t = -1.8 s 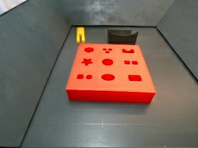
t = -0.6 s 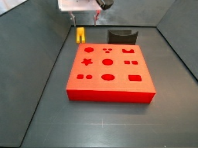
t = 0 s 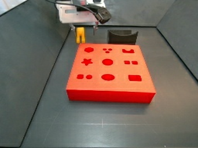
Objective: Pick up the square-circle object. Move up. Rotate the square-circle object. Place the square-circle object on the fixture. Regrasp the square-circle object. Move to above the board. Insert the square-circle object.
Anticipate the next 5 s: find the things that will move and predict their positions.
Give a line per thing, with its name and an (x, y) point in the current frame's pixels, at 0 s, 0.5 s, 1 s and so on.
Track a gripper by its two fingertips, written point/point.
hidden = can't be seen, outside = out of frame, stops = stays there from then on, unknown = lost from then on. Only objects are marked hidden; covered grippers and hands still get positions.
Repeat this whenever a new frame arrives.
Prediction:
yellow two-pronged square-circle peg: (80, 35) (80, 35) (83, 34) (85, 34) (86, 33) (85, 25) (87, 18) (90, 15) (92, 15) (94, 16) (96, 16)
gripper: (94, 35)/(77, 36) (93, 39)/(77, 40) (89, 39)/(82, 39) (89, 39)/(81, 39) (90, 37)/(83, 38) (90, 29)/(82, 29) (93, 19)/(85, 19) (93, 19)/(85, 19) (92, 20)/(86, 18) (91, 20)/(87, 18) (90, 20)/(88, 18)

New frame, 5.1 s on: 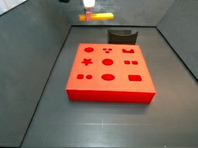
yellow two-pronged square-circle peg: (97, 17) (96, 18) (96, 19) (95, 21) (93, 22) (89, 22) (87, 26) (88, 34) (89, 39) stops
gripper: (89, 20)/(88, 18) (88, 21)/(89, 17) (87, 20)/(91, 18) (86, 20)/(92, 18) (85, 20)/(92, 18) (85, 19)/(93, 19) (84, 23)/(92, 22) (85, 32)/(92, 31) (82, 38)/(96, 37) (81, 32)/(98, 31) (80, 22)/(98, 20)

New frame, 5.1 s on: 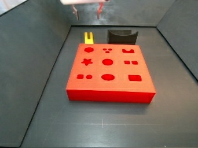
gripper: (80, 20)/(98, 18) (80, 22)/(97, 18) (81, 23)/(95, 18) (84, 24)/(93, 17) (87, 24)/(90, 17) (90, 24)/(87, 17) (93, 23)/(84, 18) (95, 22)/(82, 18) (97, 21)/(80, 19) (97, 20)/(80, 20) (97, 26)/(80, 26)

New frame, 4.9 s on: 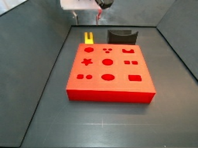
yellow two-pronged square-circle peg: (89, 40) (89, 40) (87, 40) (87, 34) (86, 26) (86, 14) (87, 3) (96, 0) (106, 0) (114, 1) (118, 0)
gripper: (97, 24)/(80, 25) (97, 33)/(80, 34) (93, 38)/(84, 38) (93, 33)/(85, 33) (93, 24)/(85, 24) (93, 11)/(84, 12) outside outside outside outside (122, 1)/(113, 2)

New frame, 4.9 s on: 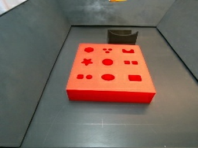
yellow two-pronged square-circle peg: (118, 0) (121, 1) (125, 6) (124, 16) (124, 27) (123, 33) stops
gripper: (121, 1)/(112, 2) (127, 2)/(117, 2) (127, 12)/(118, 12) (126, 27)/(118, 27) (126, 37)/(118, 37) (132, 33)/(114, 34) (135, 19)/(116, 20) (129, 17)/(110, 16) (117, 17)/(98, 17) (108, 23)/(89, 22) (106, 33)/(88, 28)

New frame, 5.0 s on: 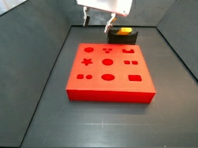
gripper: (106, 33)/(88, 28) (103, 35)/(90, 26) (101, 36)/(94, 24) (99, 37)/(98, 21) (101, 36)/(101, 21) (110, 37)/(110, 21) (117, 37)/(116, 21) (122, 37)/(122, 21) (127, 37)/(126, 21) stops

